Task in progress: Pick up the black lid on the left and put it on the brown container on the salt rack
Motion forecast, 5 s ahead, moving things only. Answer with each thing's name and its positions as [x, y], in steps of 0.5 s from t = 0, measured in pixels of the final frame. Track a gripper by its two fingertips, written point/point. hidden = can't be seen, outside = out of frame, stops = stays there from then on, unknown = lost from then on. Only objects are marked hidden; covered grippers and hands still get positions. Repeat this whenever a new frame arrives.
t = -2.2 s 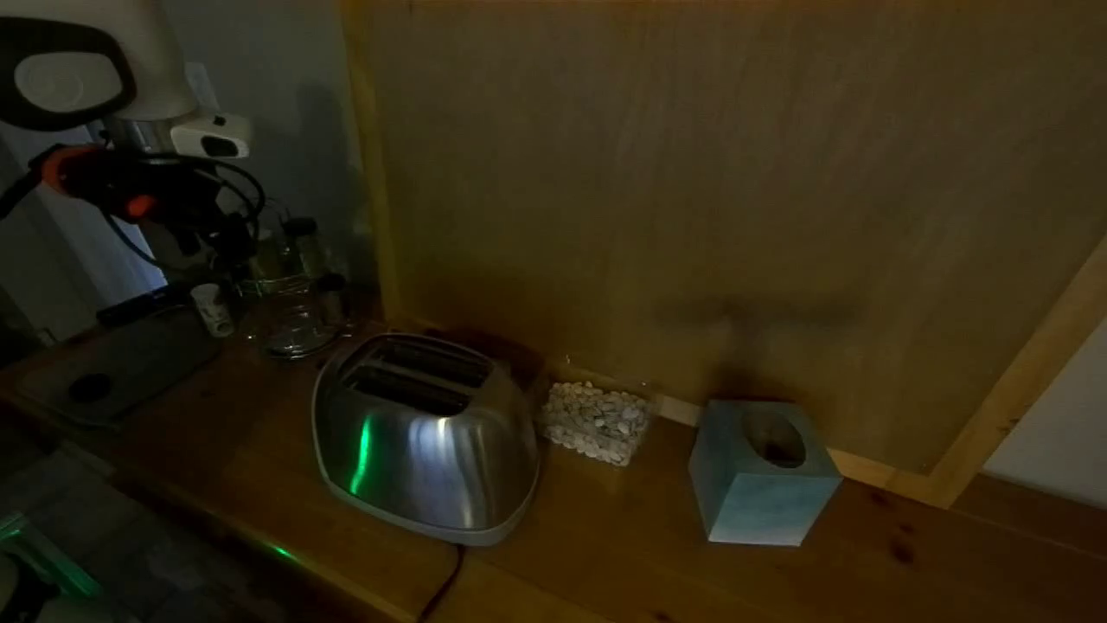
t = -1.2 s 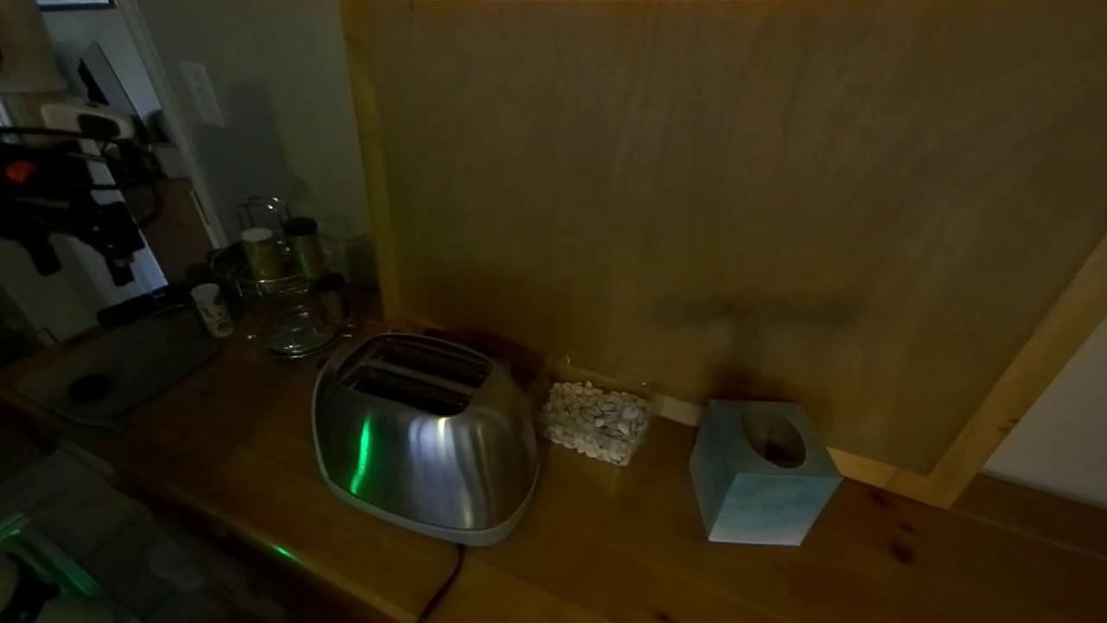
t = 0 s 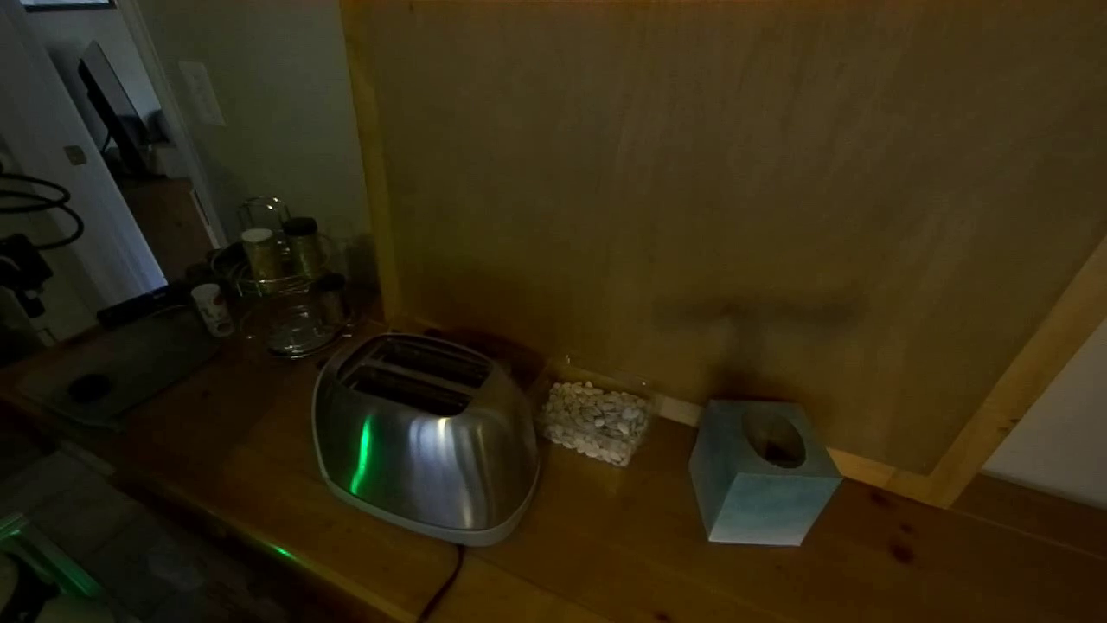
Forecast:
black lid: [90, 388] [90, 388] [90, 388] [90, 388] [90, 388] [90, 388] [90, 387] [92, 366] [90, 305] [98, 258] [155, 233]
gripper: [36, 312]/outside [57, 357]/outside [75, 373]/outside [97, 379]/[23, 390] [102, 387]/[55, 394] [109, 387]/[56, 394] [112, 384]/[63, 390] [114, 376]/[79, 380] [106, 298]/[71, 303] [106, 268]/[72, 273] [179, 240]/[151, 241]

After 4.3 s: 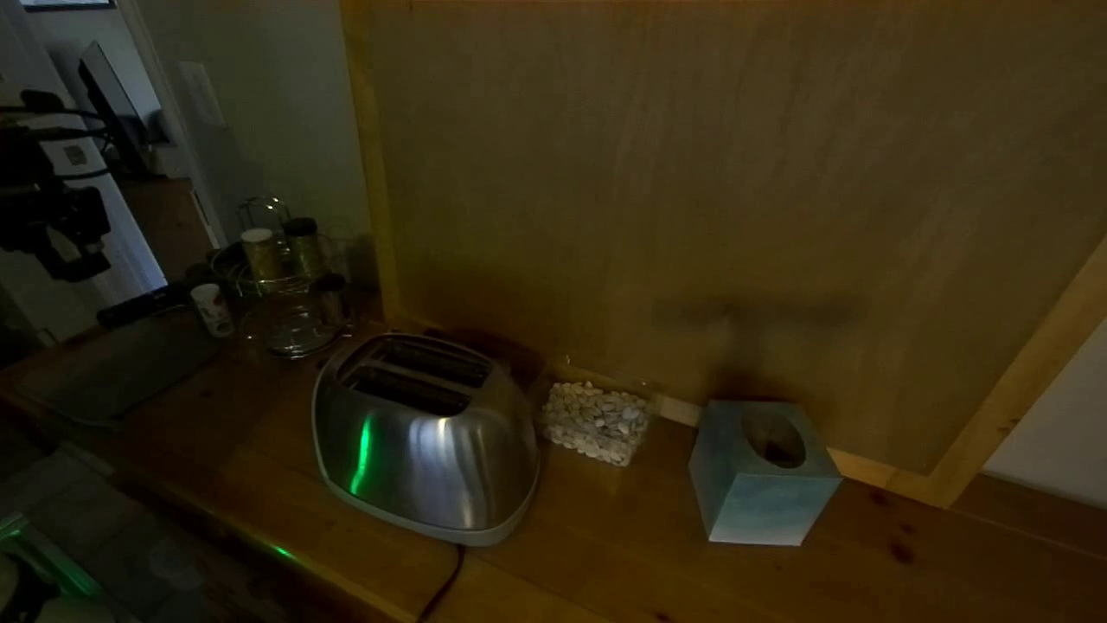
black lid: [80, 267] [136, 241] [193, 216] [224, 217] [250, 221] [262, 223] [259, 225] stops
gripper: [103, 268]/[69, 273] [155, 254]/[125, 256] [211, 217]/[186, 219] [252, 221]/[230, 223] [271, 223]/[250, 223] [276, 229]/[254, 228] [270, 230]/[249, 229] [266, 233]/[245, 230] stops

